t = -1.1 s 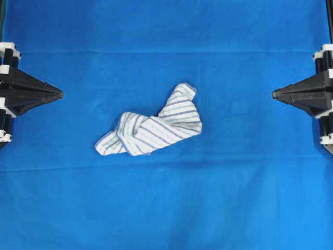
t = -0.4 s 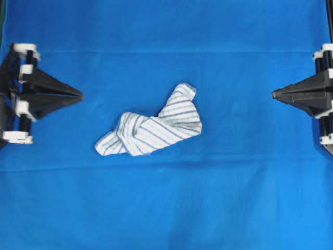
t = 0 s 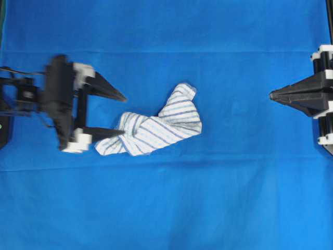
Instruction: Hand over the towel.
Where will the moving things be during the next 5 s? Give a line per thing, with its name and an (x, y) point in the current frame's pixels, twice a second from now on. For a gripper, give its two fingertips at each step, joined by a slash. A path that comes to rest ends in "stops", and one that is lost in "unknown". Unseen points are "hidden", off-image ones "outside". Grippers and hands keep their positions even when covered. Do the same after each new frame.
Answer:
white towel with blue stripes: (155, 125) (155, 125) (155, 125) (154, 119) (157, 102) (156, 101) (154, 101) (148, 99) (142, 98) (173, 103) (204, 107)
robot's left gripper: (128, 94)/(126, 135) (144, 116)/(145, 150) (148, 127)/(148, 141) (149, 113)/(149, 117) (136, 87)/(135, 92) (136, 86)/(136, 91) (136, 86)/(136, 92) (136, 86)/(136, 91) (136, 86)/(136, 91) (130, 58)/(129, 107) (90, 50)/(88, 103)
robot's right gripper: (267, 110)/(266, 98) (262, 113)/(260, 101) (260, 113)/(259, 101) (260, 113)/(259, 101) (258, 112)/(257, 100) (244, 110)/(243, 91) (185, 123)/(185, 76) (144, 123)/(145, 77) (146, 109)/(146, 94) (159, 107)/(159, 92) (211, 105)/(211, 89)

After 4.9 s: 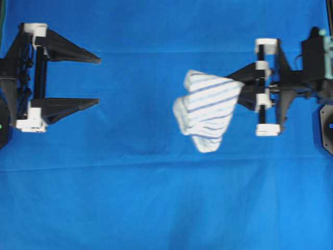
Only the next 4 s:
white towel with blue stripes: (207, 108) (189, 101) (170, 99) (165, 107) stops
robot's left gripper: (95, 51)/(93, 103) (91, 51)/(88, 104) (90, 51)/(89, 103) (91, 51)/(89, 103) (91, 51)/(88, 104) (90, 51)/(89, 103) (91, 51)/(89, 104) (91, 51)/(89, 103) (49, 61)/(45, 111)
robot's right gripper: (204, 105)/(204, 90) (204, 95)/(205, 81) (171, 95)/(173, 83) (171, 104)/(173, 93) (170, 111)/(175, 85) (178, 97)/(184, 59) (215, 91)/(220, 46) (217, 93)/(221, 47) (276, 100)/(278, 54)

